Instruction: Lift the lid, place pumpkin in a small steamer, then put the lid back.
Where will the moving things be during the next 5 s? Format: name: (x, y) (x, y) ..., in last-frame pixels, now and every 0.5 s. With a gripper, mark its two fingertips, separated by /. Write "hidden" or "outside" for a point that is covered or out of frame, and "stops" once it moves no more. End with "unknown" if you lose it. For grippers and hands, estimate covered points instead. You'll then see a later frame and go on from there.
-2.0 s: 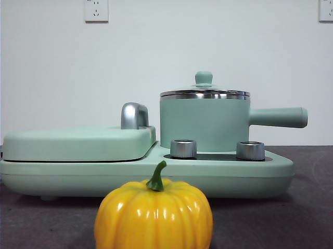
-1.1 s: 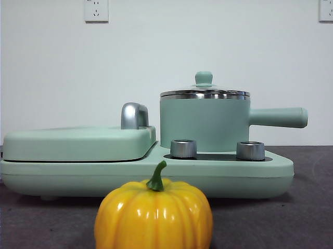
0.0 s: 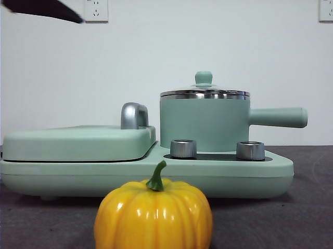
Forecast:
glass lid with green knob: (205, 87) (205, 87) (205, 87) (205, 87) (205, 87) (205, 87) (199, 75) (171, 33) (137, 26) (112, 31) (98, 34)
left gripper: (83, 22)/(112, 0) (146, 40)/(181, 3) (182, 69)/(218, 52) (192, 83)/(228, 72) (197, 84)/(227, 77) (202, 85)/(222, 82) (198, 72)/(214, 70) (171, 26)/(188, 22) (138, 20)/(154, 15) (114, 26)/(129, 22) (100, 29)/(114, 26)
right gripper: outside outside outside outside outside outside outside outside (210, 19)/(252, 59) (133, 95)/(206, 124) (103, 164)/(191, 174)

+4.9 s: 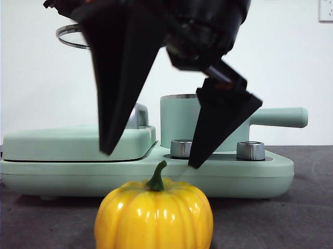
yellow toy pumpkin: (153, 220) (154, 220) (155, 220) (155, 215) (154, 120) (183, 65) (203, 74) (206, 101) hidden hidden hidden
right gripper: (106, 154)/(194, 167) (92, 204)/(182, 199) (103, 246)/(195, 220) (101, 234)/(196, 210) (108, 121)/(187, 127) (153, 65)/(207, 74) (180, 76)/(222, 80) (187, 104)/(224, 106) (185, 119)/(221, 121) (182, 123)/(218, 125) (180, 128)/(216, 129)

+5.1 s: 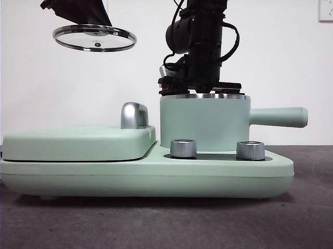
glass lid with green knob: (95, 35) (95, 35) (95, 35) (96, 35) (108, 33) (142, 26) (171, 28) (193, 68) (203, 80) (205, 82) (206, 86)
left gripper: (98, 30)/(112, 27) (98, 30)/(112, 27) (98, 30)/(112, 27) (99, 29)/(113, 27) (110, 26)/(124, 22) (141, 16)/(157, 11) (170, 16)/(186, 10) (192, 61)/(208, 58) (201, 76)/(218, 74) (203, 78)/(219, 76) (204, 84)/(222, 83)
right gripper: (180, 130)/(216, 130) (176, 122)/(218, 123) (168, 65)/(208, 72) (206, 0)/(243, 8) outside outside outside outside outside outside outside

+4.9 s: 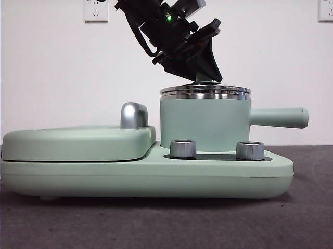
left gripper: (204, 84)/(221, 82) (201, 85)/(228, 84) (175, 58)/(209, 40) outside outside outside outside outside outside outside outside

